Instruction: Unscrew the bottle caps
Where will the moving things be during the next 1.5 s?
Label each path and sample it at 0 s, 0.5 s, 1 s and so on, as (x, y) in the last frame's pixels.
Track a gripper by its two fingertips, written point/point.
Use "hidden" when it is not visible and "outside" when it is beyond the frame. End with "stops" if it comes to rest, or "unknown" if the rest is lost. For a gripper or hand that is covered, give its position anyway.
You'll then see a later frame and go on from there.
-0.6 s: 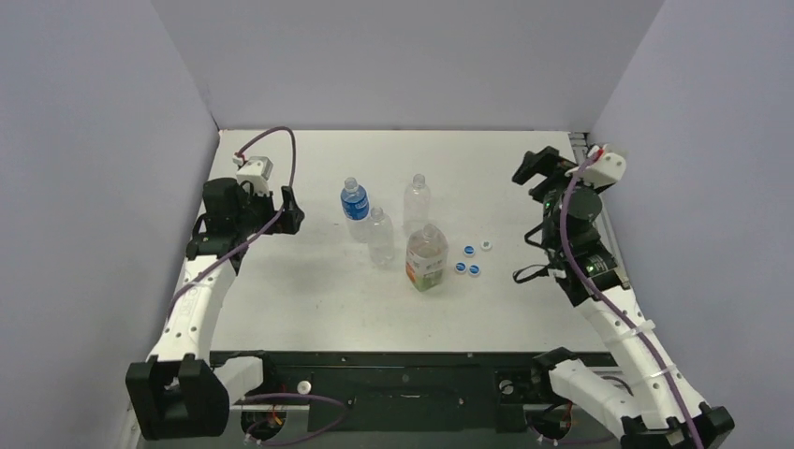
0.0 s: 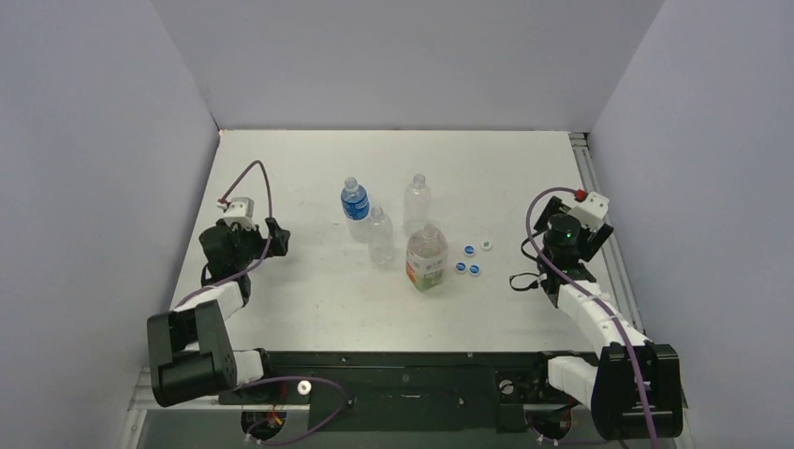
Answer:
robot's left gripper: (256, 230)/(288, 231) (257, 224)/(289, 226) (273, 229)/(307, 232) (268, 228)/(302, 229)

